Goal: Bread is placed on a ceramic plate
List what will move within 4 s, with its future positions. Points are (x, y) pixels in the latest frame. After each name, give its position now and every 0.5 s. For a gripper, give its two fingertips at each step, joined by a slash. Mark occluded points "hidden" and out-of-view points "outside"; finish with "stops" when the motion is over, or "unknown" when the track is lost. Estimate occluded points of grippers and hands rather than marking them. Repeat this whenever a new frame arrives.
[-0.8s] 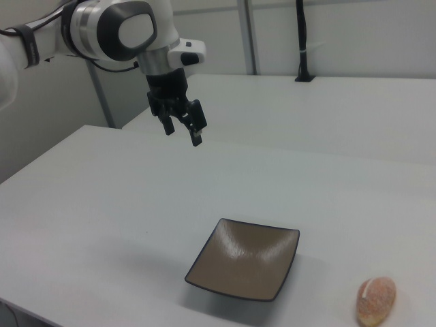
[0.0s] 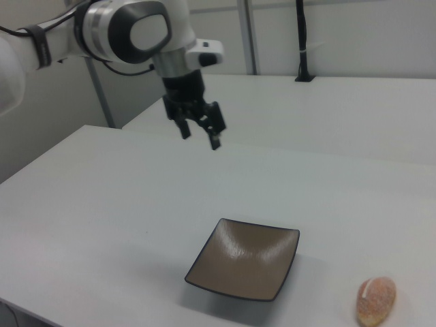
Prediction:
bread roll: (376, 301) (376, 301) (376, 301) (375, 302) (341, 283) (287, 254) (254, 243) (244, 254) (246, 257)
gripper: (215, 148)/(188, 138) (316, 191)/(283, 183) (382, 269)/(344, 263) (387, 296)/(361, 292) (385, 269)/(372, 267) (309, 220)/(296, 217) (261, 244)/(245, 239) (271, 235)/(240, 226) (263, 187)/(236, 175)

